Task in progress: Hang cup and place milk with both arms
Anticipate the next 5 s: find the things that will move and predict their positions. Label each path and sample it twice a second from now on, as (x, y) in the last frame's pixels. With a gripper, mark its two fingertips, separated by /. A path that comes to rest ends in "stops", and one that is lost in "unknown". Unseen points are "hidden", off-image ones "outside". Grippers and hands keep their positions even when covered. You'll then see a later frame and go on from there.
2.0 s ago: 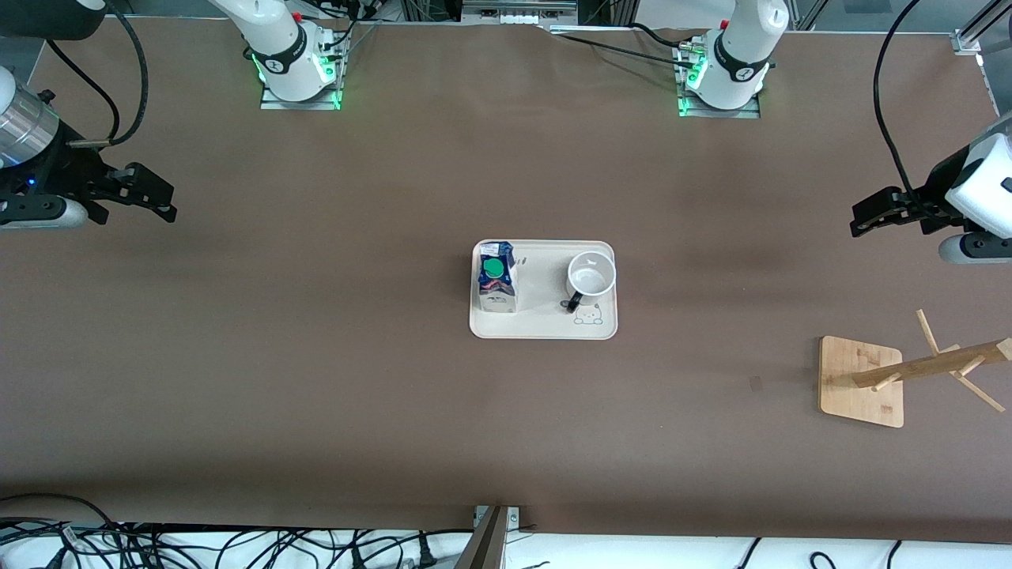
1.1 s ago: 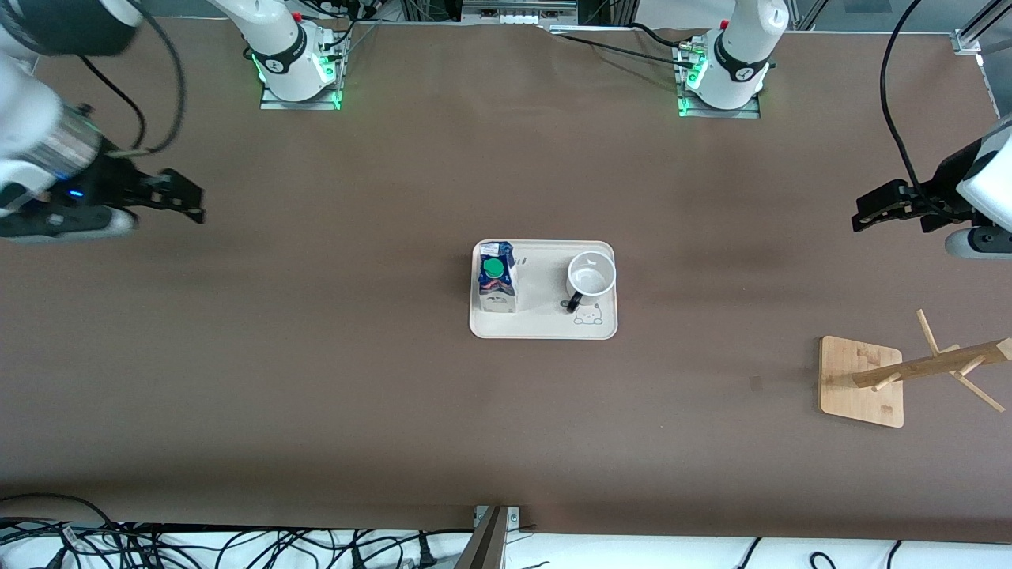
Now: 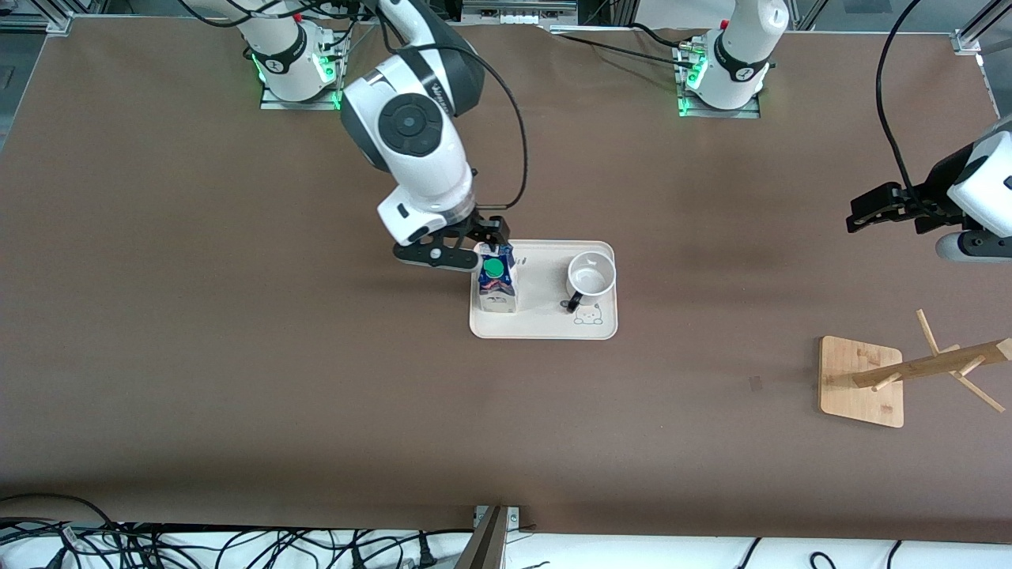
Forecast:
blue and white milk carton: (496, 278) (496, 278) (496, 278) (433, 285) (359, 294) (284, 302) (273, 302) stops
robot's left gripper: (850, 226)/(914, 228) (850, 227)/(912, 229) (837, 234)/(898, 236) (805, 249)/(862, 252) (748, 262)/(801, 269) (622, 256)/(669, 272) (579, 273)/(622, 290) (540, 255)/(579, 273) (542, 253)/(581, 270) (548, 254)/(587, 270) (561, 261)/(594, 276)
robot's right gripper: (442, 239)/(491, 246) (466, 246)/(513, 253) (475, 253)/(511, 258) (472, 263)/(495, 266) (340, 285)/(366, 284) (240, 292)/(263, 290) (242, 289)/(265, 287) (241, 290)/(267, 289) (231, 294)/(275, 293) (184, 281)/(236, 279) (118, 225)/(181, 218)

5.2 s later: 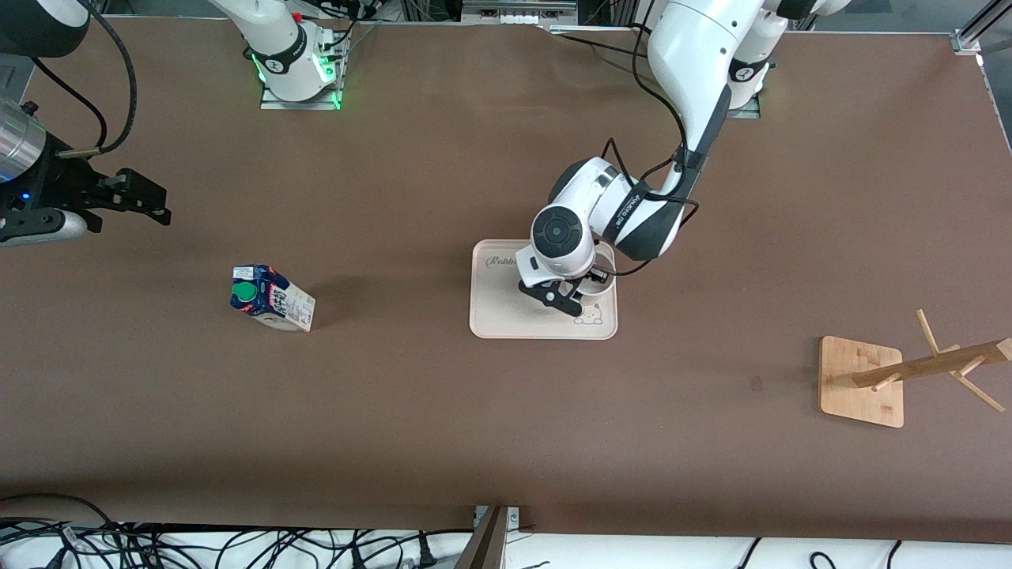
white smiley mug: (590, 277) (598, 286) (626, 300) (771, 335) (856, 337) (888, 333) (908, 336) (912, 339) (919, 346) (928, 349) (932, 347)
robot's left gripper: (568, 265)/(587, 274) (572, 272)/(575, 273) (593, 283)/(596, 284) (751, 314)/(755, 314) (861, 325)/(864, 325) (858, 326)/(861, 325) (905, 333)/(907, 332) (899, 337)/(901, 336) (909, 344)/(911, 343) (917, 346)/(919, 345) (925, 345)/(927, 344)

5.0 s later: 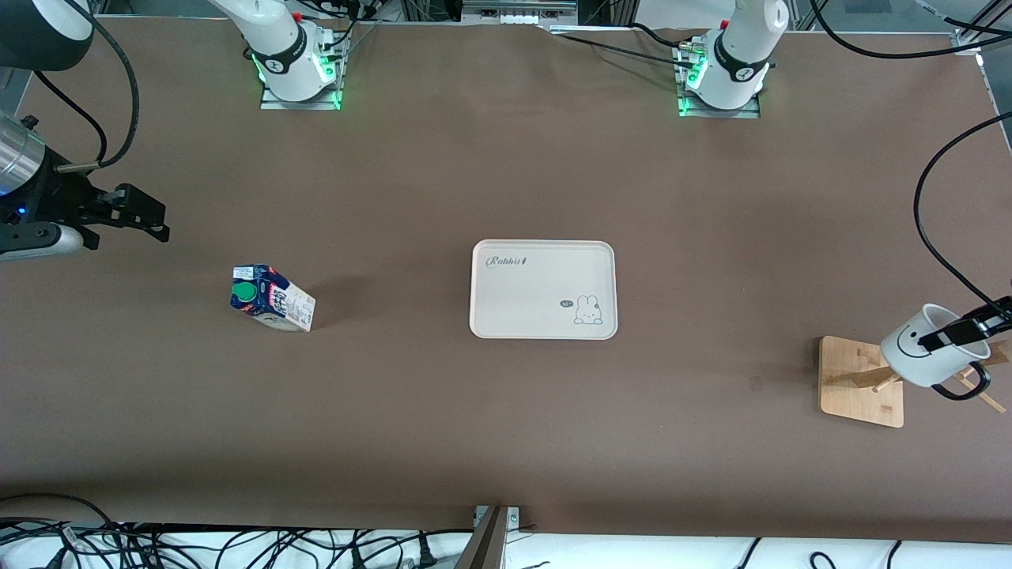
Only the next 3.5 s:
white smiley mug: (933, 348) (923, 343) (950, 384) (942, 385) stops
robot's left gripper: (925, 345)/(927, 344) (917, 341)/(919, 340) (920, 330)/(933, 323) (899, 258)/(953, 258) (857, 202)/(921, 210) (806, 214)/(865, 223) (846, 227)/(904, 226) (863, 212)/(923, 210)

